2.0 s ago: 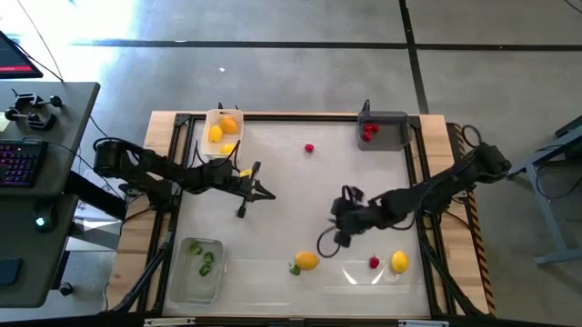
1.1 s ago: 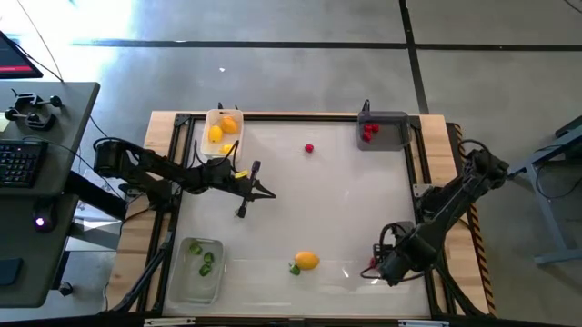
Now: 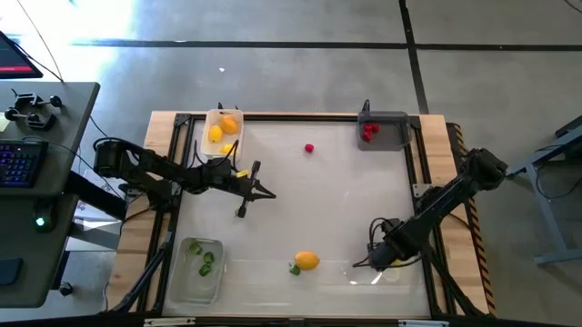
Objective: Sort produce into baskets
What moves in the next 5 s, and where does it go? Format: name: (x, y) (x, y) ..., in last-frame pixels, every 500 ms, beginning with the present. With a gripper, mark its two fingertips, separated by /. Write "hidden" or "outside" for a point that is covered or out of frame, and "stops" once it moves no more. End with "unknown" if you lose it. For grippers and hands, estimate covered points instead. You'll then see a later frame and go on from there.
yellow lemon: (397, 259) hidden (331, 166) (322, 169) (312, 172) (308, 174) (309, 173) (296, 161) (265, 135) (245, 127) (239, 131)
robot's left gripper: (276, 197)/(276, 197) (277, 194)/(277, 194) (278, 182)/(278, 182) (293, 172)/(293, 181) (305, 171)/(304, 184) (310, 173)/(309, 187) (311, 174)/(310, 183) (309, 171)/(308, 179) (276, 140)/(280, 146) (233, 129)/(238, 132) (227, 136)/(232, 140)
robot's right gripper: (391, 254)/(403, 253) (363, 197)/(374, 192) (323, 168)/(331, 161) (305, 174)/(307, 162) (302, 179)/(303, 166) (302, 180)/(302, 167) (301, 180)/(303, 164) (307, 170)/(313, 151) (315, 167)/(323, 149) stops

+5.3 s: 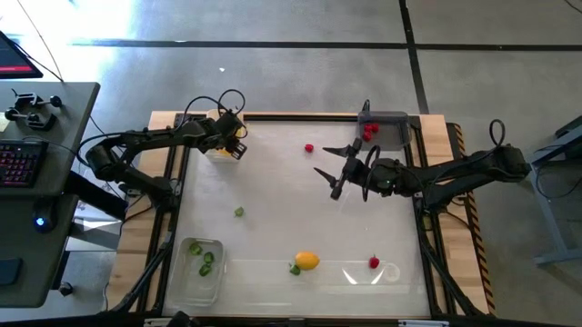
small red fruit: (309, 148) (309, 148) (309, 148) (309, 148) (309, 148) (309, 148) (311, 144) (315, 133) (315, 133) hidden hidden
robot's left gripper: (226, 136)/(233, 141) (224, 132)/(232, 138) (243, 133)/(246, 138) (280, 149)/(281, 154) (279, 172)/(278, 177) (277, 177)/(277, 183) stops
robot's right gripper: (315, 167)/(323, 149) (315, 168)/(323, 150) (316, 170)/(323, 152) (317, 166)/(325, 150) (308, 156)/(317, 144) (305, 153)/(314, 142) (310, 149)/(312, 147) (316, 140)/(316, 140) (315, 142)/(319, 138) (309, 138)/(317, 130) (313, 137)/(317, 132)

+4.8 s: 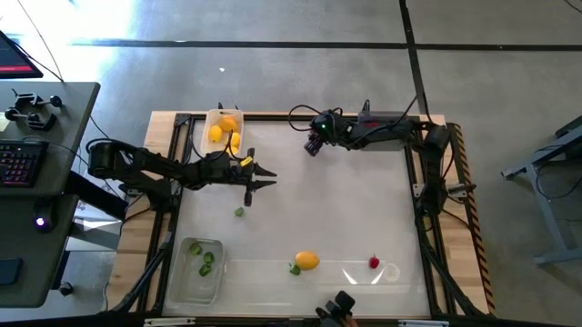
small red fruit: hidden (316, 133) (317, 131) hidden hidden hidden hidden hidden hidden (380, 138) (380, 138)
robot's left gripper: (277, 177)/(277, 182) (277, 177)/(277, 182) (277, 177)/(276, 182) (276, 177)/(276, 182) (276, 177)/(276, 182) (276, 175)/(276, 180) (276, 175)/(276, 180) (275, 173)/(275, 178) (275, 173)/(276, 178) (265, 198)/(264, 202) (234, 205)/(236, 211)
robot's right gripper: (309, 137)/(315, 130) (316, 139)/(321, 134) (317, 135)/(319, 134) (351, 134)/(353, 133) (375, 135)/(377, 135) (378, 137)/(381, 136) (373, 137)/(382, 133) (371, 130)/(379, 126) (344, 160)/(348, 153) (336, 180)/(339, 171) (335, 178)/(337, 169)

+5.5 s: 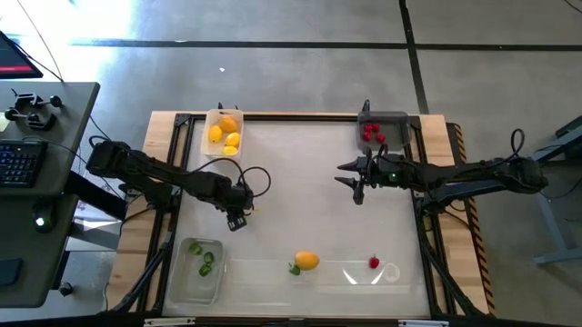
robot's left gripper: (236, 203)/(240, 213) (236, 206)/(238, 213) (236, 216)/(236, 219) (213, 240)/(212, 243) (194, 262)/(194, 265) (197, 255)/(198, 261) (211, 257)/(209, 263) (247, 224)/(247, 225) (282, 193)/(282, 193) (287, 207)/(287, 207) (277, 242)/(277, 242)
robot's right gripper: (335, 178)/(337, 169) (335, 178)/(337, 169) (335, 177)/(337, 168) (335, 178)/(337, 168) (335, 178)/(337, 168) (335, 179)/(337, 170) (335, 188)/(336, 179) (330, 200)/(331, 190) (337, 211)/(339, 199) (326, 228)/(326, 214) (323, 218)/(325, 204)

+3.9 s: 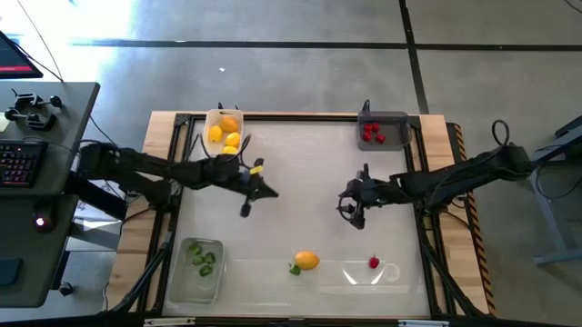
small green pepper: (295, 270) (295, 270) (295, 270) (295, 270) (295, 270) (295, 270) (296, 269) (286, 263) (225, 271) hidden hidden
robot's left gripper: (278, 196)/(278, 196) (289, 197)/(289, 197) (276, 239)/(276, 239) (287, 261)/(283, 264) (291, 263)/(289, 266) (293, 264)/(290, 267) (291, 267)/(291, 267) (280, 261)/(280, 261) (220, 268)/(220, 268) (190, 273)/(190, 273) (190, 267)/(190, 270)
robot's right gripper: (338, 208)/(340, 197) (327, 227)/(327, 213) (324, 220)/(325, 206) (323, 215)/(324, 201) stops

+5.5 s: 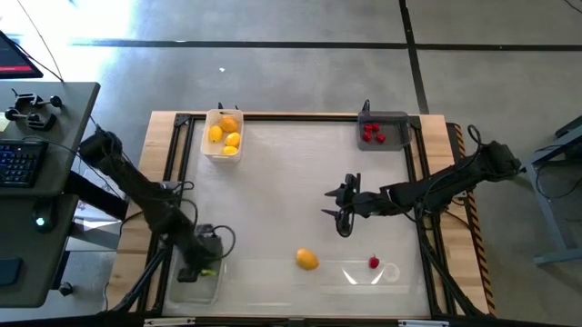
small red fruit with stem: (374, 263) hidden hidden hidden hidden hidden (366, 233) hidden (368, 222) hidden hidden
robot's left gripper: (207, 263)/(206, 268) (250, 261)/(250, 261) (274, 235)/(274, 235) (276, 239)/(276, 239) (277, 239)/(277, 239) (277, 239)/(277, 239) (278, 234)/(278, 234) (279, 229)/(279, 229) stops
robot's right gripper: (322, 209)/(325, 196) (335, 224)/(335, 220) (359, 249)/(363, 243) (372, 264)/(378, 260) (368, 261)/(374, 257) (361, 245)/(367, 240) (363, 239)/(373, 233) (366, 231)/(374, 227) (375, 221)/(379, 219) (370, 218)/(374, 211) (362, 221)/(362, 211)

